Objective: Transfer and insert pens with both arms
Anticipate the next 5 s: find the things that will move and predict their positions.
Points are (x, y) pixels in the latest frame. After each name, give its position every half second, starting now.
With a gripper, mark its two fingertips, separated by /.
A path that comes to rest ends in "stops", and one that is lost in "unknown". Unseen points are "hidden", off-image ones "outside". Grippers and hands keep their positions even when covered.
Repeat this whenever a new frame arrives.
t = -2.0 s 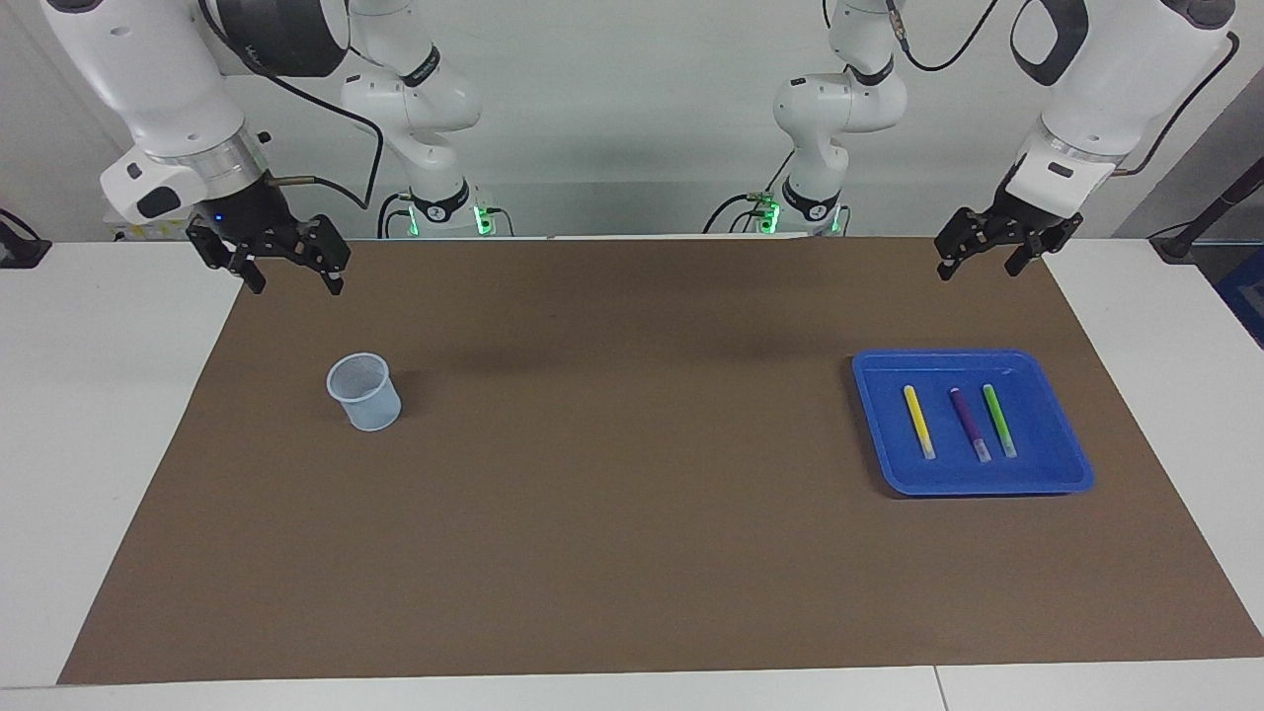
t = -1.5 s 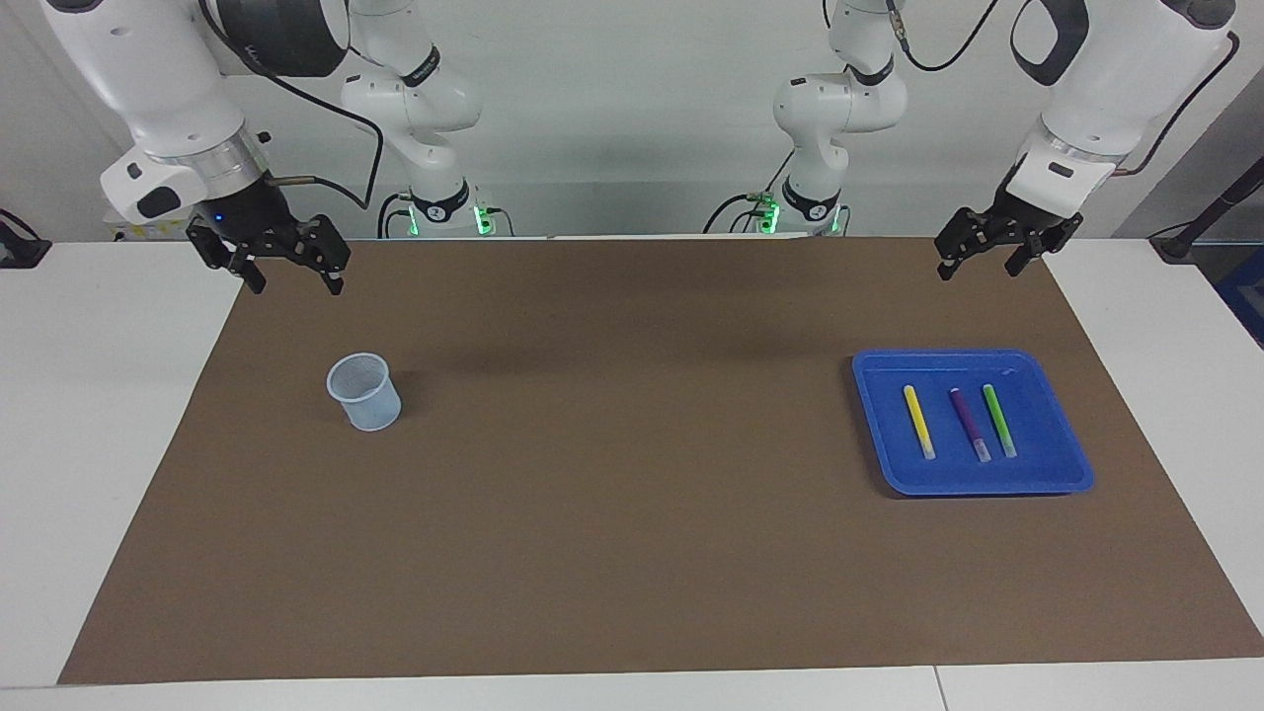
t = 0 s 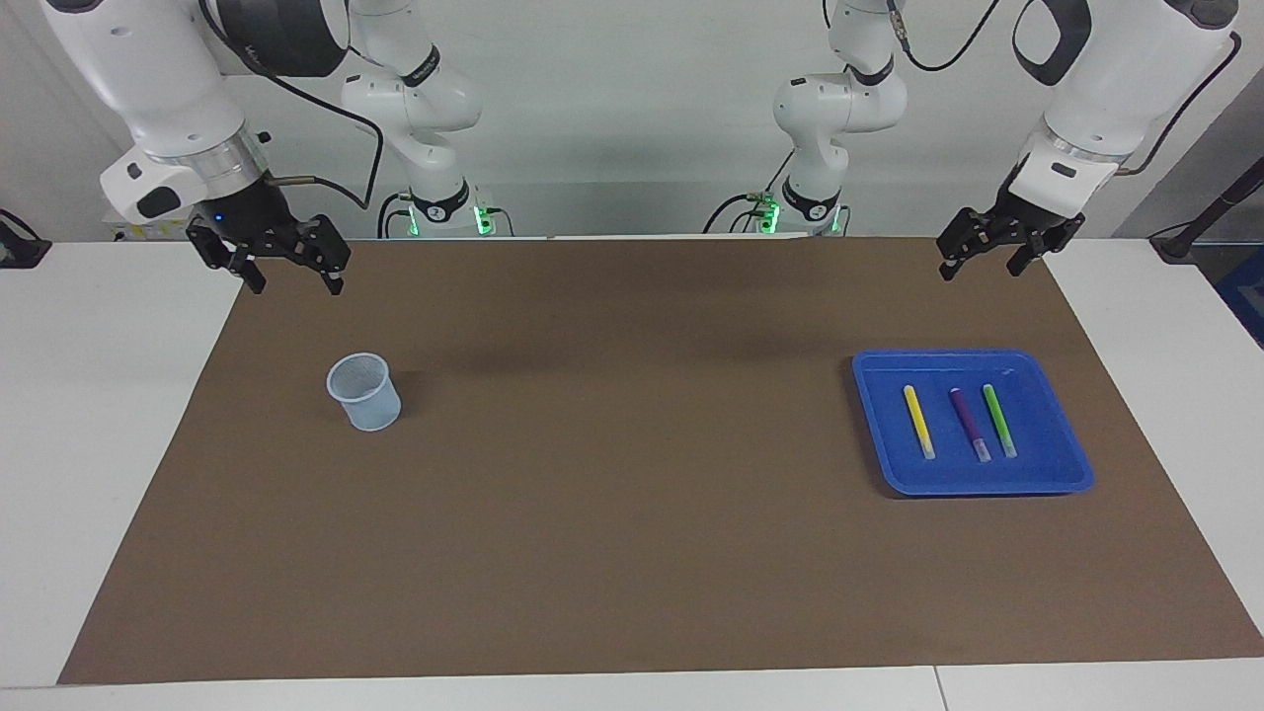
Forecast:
robot's left gripper: (949, 275)/(1012, 270) (949, 275)/(1012, 270) (949, 276)/(1012, 271) (956, 295)/(1016, 288) (938, 340)/(994, 332) (924, 356)/(978, 349) (922, 357)/(978, 355) (928, 376)/(980, 374) (912, 393)/(959, 391) (883, 413)/(932, 411) (891, 419)/(936, 417)
robot's right gripper: (264, 288)/(336, 290) (264, 288)/(336, 290) (264, 288)/(336, 290) (264, 288)/(336, 290) (264, 288)/(336, 290) (264, 288)/(336, 290) (264, 288)/(336, 290) (264, 288)/(336, 290) (264, 288)/(336, 290) (266, 288)/(339, 290) (292, 284)/(367, 281)

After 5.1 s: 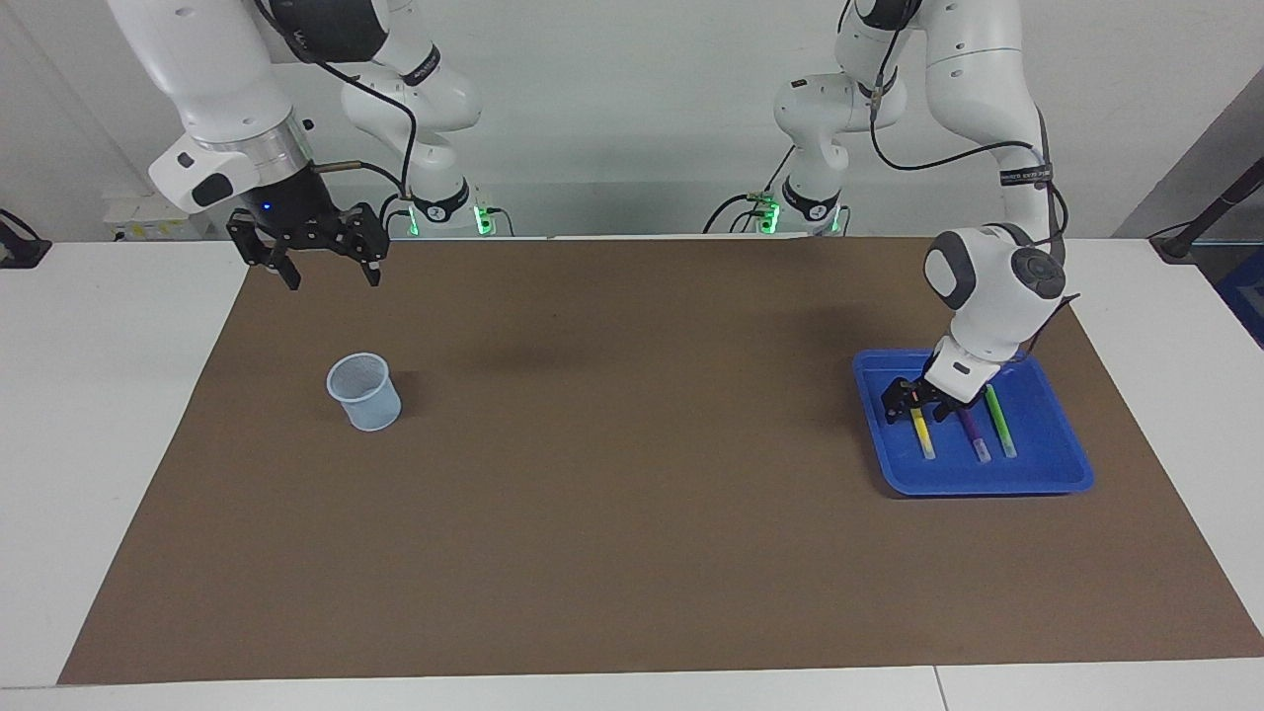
yellow pen: (918, 423) (918, 423) (918, 423) (926, 415) (931, 388) (922, 349) (886, 312) (829, 288) (791, 263) (767, 249) (762, 241)
robot's left gripper: (891, 422)/(936, 420) (897, 427)/(931, 425) (912, 429)/(921, 428) (916, 424)/(925, 423) (938, 397)/(946, 393) (920, 357)/(923, 350) (888, 321)/(886, 314) (828, 299)/(826, 290) (786, 270)/(785, 262) (765, 259)/(764, 251) (760, 251)/(759, 243)
robot's right gripper: (300, 285)/(374, 282) (326, 284)/(397, 279) (349, 286)/(420, 277) (394, 286)/(463, 276) (409, 285)/(476, 274) (418, 283)/(485, 271) (430, 281)/(495, 270) (538, 258)/(596, 245) (633, 231)/(689, 216) (701, 217)/(757, 197) (719, 242)/(769, 225)

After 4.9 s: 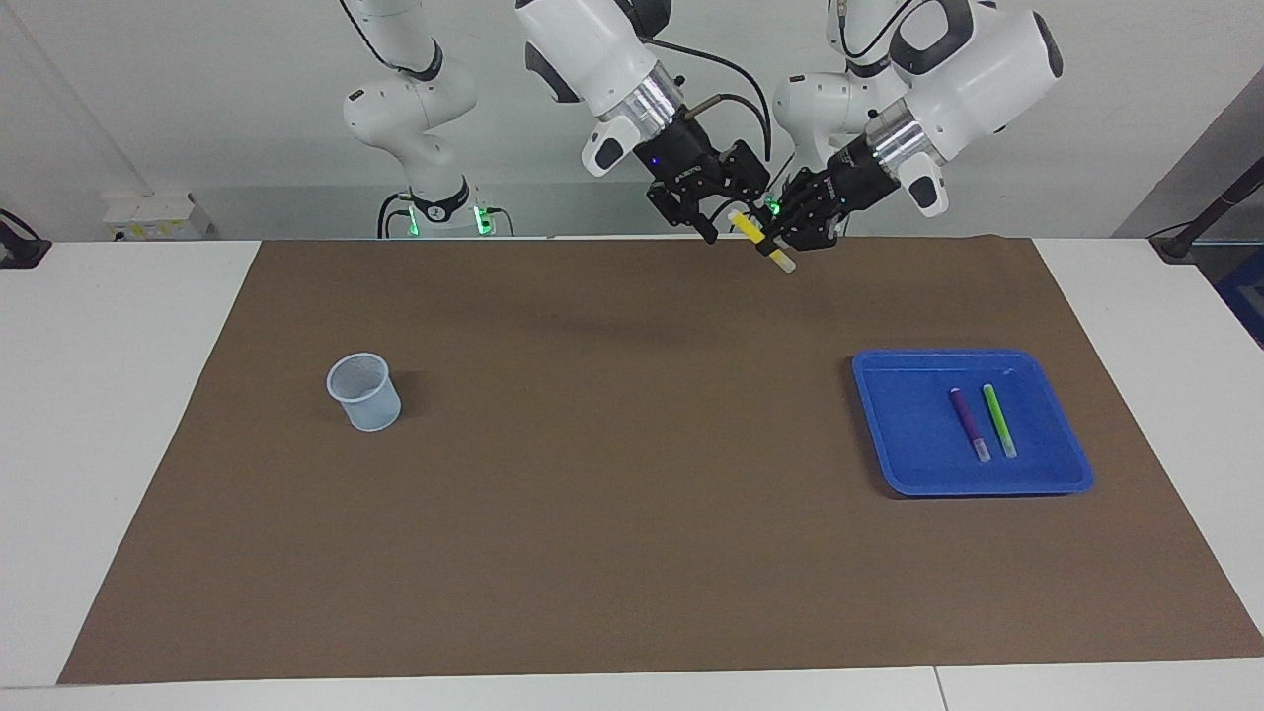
yellow pen: (762, 241) (762, 241) (761, 239) (760, 239) (759, 239) (758, 240) (748, 245) (715, 260) (664, 279) (567, 311) (459, 326)
robot's left gripper: (761, 252)/(759, 244) (760, 252)/(758, 244) (760, 251)/(758, 243) (760, 250)/(758, 242) (758, 249)/(757, 241) (760, 252)/(757, 239) (773, 264)/(763, 224) (789, 253)/(808, 236) (838, 249)/(872, 247) (885, 267)/(927, 270) (925, 315)/(967, 317)
robot's right gripper: (717, 239)/(768, 222) (729, 240)/(775, 225) (729, 236)/(770, 225) (737, 237)/(764, 229) (746, 234)/(757, 231) (745, 235)/(756, 232) (742, 238)/(753, 235) (706, 250)/(717, 247) (658, 272)/(669, 268) (557, 308)/(569, 304) (449, 328)/(461, 323)

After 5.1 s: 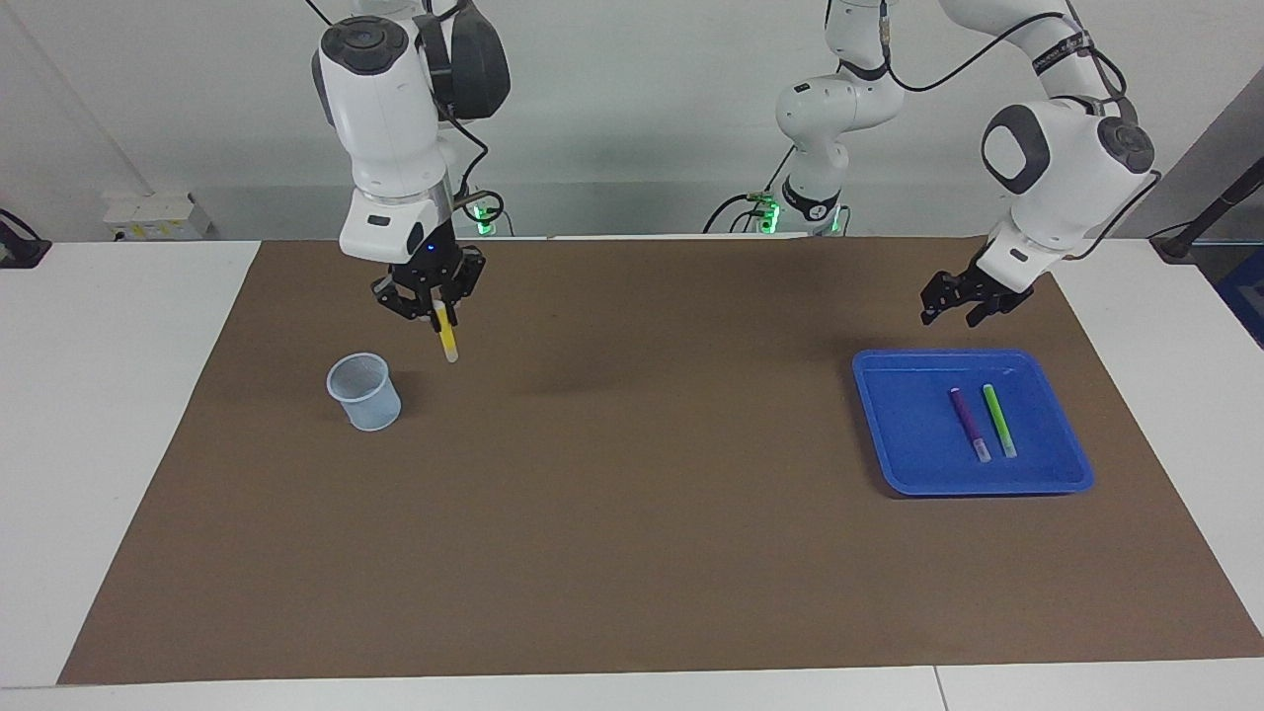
yellow pen: (444, 328) (371, 356) (357, 371) (354, 378) (356, 389) stops
purple pen: (970, 425) (970, 425) (970, 425) (970, 425) (970, 425) (970, 425) (970, 425) (974, 417) (971, 388) (954, 346) (922, 317)
robot's left gripper: (928, 321)/(970, 323) (940, 361)/(981, 360) (942, 393)/(982, 391) (948, 412)/(988, 410) (953, 426)/(989, 424) (956, 433)/(985, 431) (972, 435)/(981, 434) (970, 427)/(978, 426) (979, 400)/(987, 398) (957, 358)/(961, 354) (933, 330)/(931, 323)
robot's right gripper: (438, 328)/(450, 323) (345, 352)/(357, 346) (351, 362)/(363, 357) (346, 365)/(357, 360) (338, 367)/(365, 355) (313, 366)/(374, 341) (392, 345)/(454, 319) (525, 313)/(585, 292) (578, 292)/(635, 276) (622, 283)/(674, 270) (664, 277)/(709, 266)

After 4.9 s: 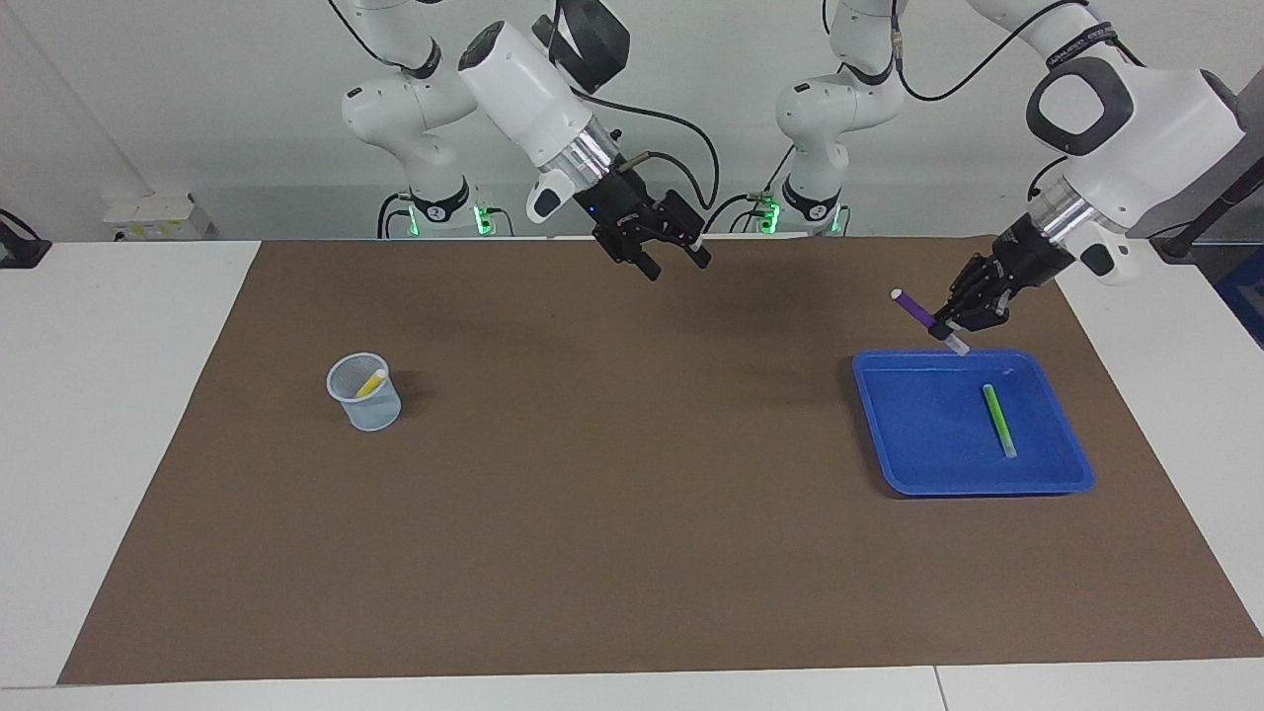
purple pen: (930, 322) (878, 290) (850, 262) (808, 247) (801, 245) (800, 245) (800, 245) (800, 245) (794, 249) (745, 274) (595, 322)
robot's left gripper: (937, 335)/(936, 328) (885, 304)/(882, 295) (855, 274)/(850, 265) (809, 258)/(806, 249) (804, 256)/(800, 247) (804, 256)/(801, 247) (804, 256)/(800, 247) (803, 256)/(800, 247) (817, 263)/(808, 241) (838, 259)/(840, 236) (891, 253)/(909, 244)
robot's right gripper: (658, 277)/(705, 264) (683, 268)/(726, 257) (717, 242)/(760, 226) (762, 229)/(807, 211) (781, 246)/(820, 233) (773, 249)/(810, 239) (784, 247)/(801, 242) (788, 246)/(799, 243) (783, 251)/(793, 248) (733, 281)/(744, 278) (587, 336)/(599, 332)

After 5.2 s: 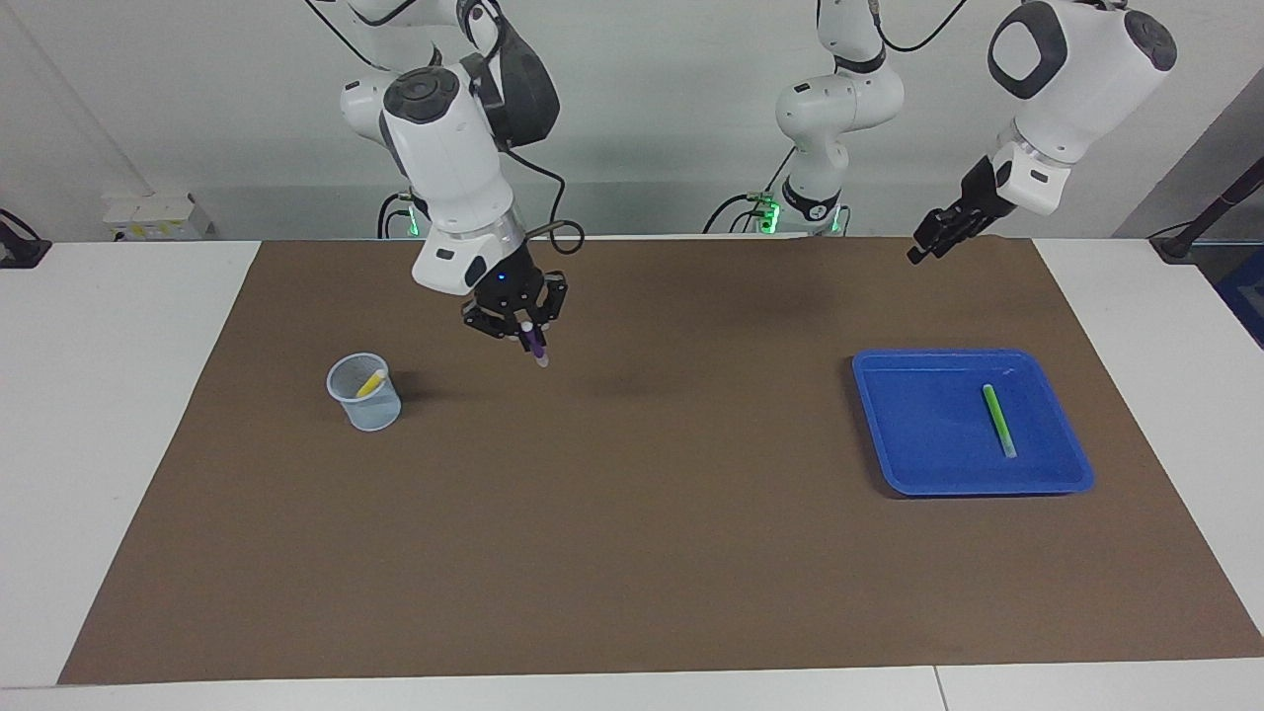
purple pen: (533, 342) (403, 363) (354, 375) (351, 380) (365, 386) (376, 389) stops
green pen: (999, 421) (999, 421) (999, 421) (999, 421) (999, 421) (1001, 421) (1004, 417) (1002, 398) (992, 364) (960, 331) (934, 312)
robot's left gripper: (915, 260)/(936, 254) (945, 308)/(970, 306) (962, 364)/(993, 363) (983, 394)/(1016, 393) (989, 415)/(1022, 413) (989, 424)/(1015, 423) (1000, 425)/(1010, 424) (1007, 408)/(1016, 407) (988, 367)/(995, 364) (966, 342)/(967, 336) (922, 314)/(919, 306)
robot's right gripper: (528, 348)/(540, 343) (394, 368)/(407, 363) (341, 379)/(354, 373) (352, 381)/(364, 375) (344, 382)/(368, 371) (328, 380)/(388, 353) (429, 351)/(493, 328) (517, 342)/(579, 321) (583, 335)/(643, 316) (624, 339)/(681, 320) (643, 335)/(700, 317)

